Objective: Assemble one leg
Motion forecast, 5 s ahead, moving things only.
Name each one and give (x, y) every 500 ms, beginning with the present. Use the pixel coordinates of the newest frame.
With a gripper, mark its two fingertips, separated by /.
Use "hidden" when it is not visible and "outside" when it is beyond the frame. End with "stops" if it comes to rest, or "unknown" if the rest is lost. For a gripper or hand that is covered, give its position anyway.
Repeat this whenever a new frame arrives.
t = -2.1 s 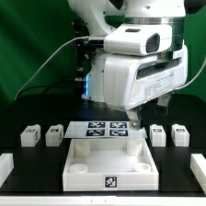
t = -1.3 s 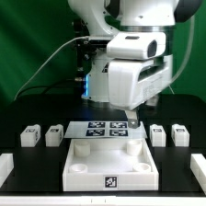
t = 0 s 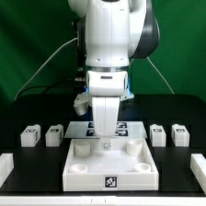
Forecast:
white square tabletop: (110, 164) (110, 164) (107, 166) (110, 168) (130, 173) (155, 178) stops
robot gripper: (106, 150)/(107, 133) (106, 147)/(107, 138) (106, 145)/(106, 141) (108, 146)/(108, 142) (124, 150)/(123, 146) (147, 155)/(145, 151) (147, 157)/(145, 149) (147, 161)/(143, 145) (146, 159)/(145, 142) (147, 148)/(160, 134) (154, 133)/(186, 124)

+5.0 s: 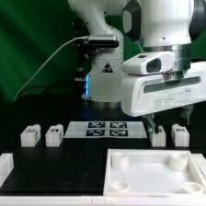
white table leg with tags: (180, 136) (180, 136) (180, 136) (180, 136) (180, 136) (180, 136) (181, 135) (183, 135) (186, 124) (192, 105) (195, 93)
robot gripper: (154, 133)/(186, 124) (167, 128)/(204, 127) (166, 126)/(204, 126) (169, 126)/(204, 127) (168, 130)/(204, 132) (168, 134)/(204, 137) (170, 137)/(202, 139) (175, 138)/(195, 139) (179, 126)/(196, 127) (183, 102)/(203, 101) (183, 84)/(204, 82)

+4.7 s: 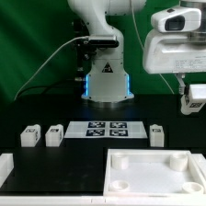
white table leg with tags: (194, 98) (196, 90) (196, 99) (197, 113) (191, 127) (190, 145) (192, 159) (195, 162) (198, 165) (197, 167) (197, 167)
robot gripper: (185, 92)/(204, 91) (183, 79)/(204, 77) (182, 86)/(204, 84) (181, 99)/(204, 97) (175, 113)/(200, 111) (173, 132)/(198, 129) (175, 145)/(201, 142) (179, 147)/(204, 144) (182, 151)/(204, 147) (175, 154)/(204, 148) (171, 156)/(204, 148)

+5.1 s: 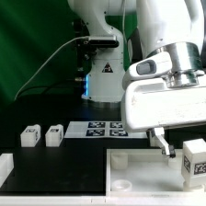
robot gripper: (171, 156)/(204, 148) (169, 153)/(204, 146) (173, 139)/(204, 130) (176, 146)/(204, 137) (175, 157)/(204, 148) (178, 163)/(204, 155) (184, 162)/(204, 157) (182, 157)/(204, 159) (183, 153)/(204, 163) (189, 151)/(204, 167) (177, 149)/(204, 162)

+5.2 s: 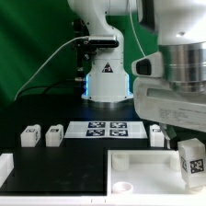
white table leg with tags: (194, 167) (195, 167) (197, 167) (198, 168) (199, 168) stops
robot gripper: (172, 148)/(204, 160) (176, 150)/(204, 159) (179, 153)/(204, 158) (182, 152)/(204, 161) (188, 149)/(202, 164) (183, 147)/(204, 168) (175, 152)/(204, 161) (175, 156)/(204, 158) (184, 154)/(204, 163) (192, 152)/(204, 167) (186, 152)/(204, 166)

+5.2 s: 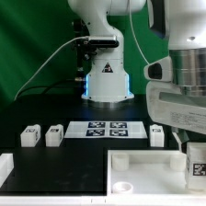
robot gripper: (184, 152)/(204, 165) (180, 158)/(204, 159) (181, 157)/(204, 162) (184, 155)/(203, 167) (181, 153)/(204, 172) (170, 156)/(204, 165) (173, 157)/(204, 163) (179, 157)/(204, 162) (182, 157)/(204, 165) (183, 157)/(204, 171) (183, 156)/(204, 174)

